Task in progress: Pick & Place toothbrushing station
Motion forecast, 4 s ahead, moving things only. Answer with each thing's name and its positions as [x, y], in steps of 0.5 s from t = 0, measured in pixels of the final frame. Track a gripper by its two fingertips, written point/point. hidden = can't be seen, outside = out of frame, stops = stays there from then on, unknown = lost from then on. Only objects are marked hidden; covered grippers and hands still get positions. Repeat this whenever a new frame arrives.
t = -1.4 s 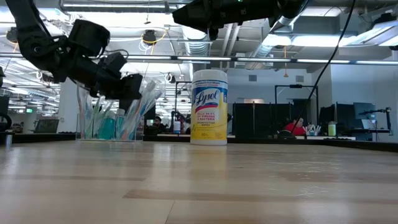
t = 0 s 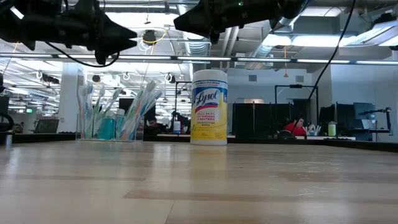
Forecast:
robot's left gripper: [137, 44]/[137, 37] [124, 45]/[122, 37] [107, 28]/[101, 18] [109, 44]/[105, 35] [108, 43]/[104, 35] [109, 49]/[104, 41] stops
robot's right gripper: [174, 22]/[175, 26] [180, 33]/[180, 35] [226, 17]/[226, 17] [256, 14]/[256, 14] [268, 24]/[268, 24] [277, 31]/[277, 31] [292, 42]/[292, 42] [298, 50]/[298, 50] [309, 48]/[309, 48]

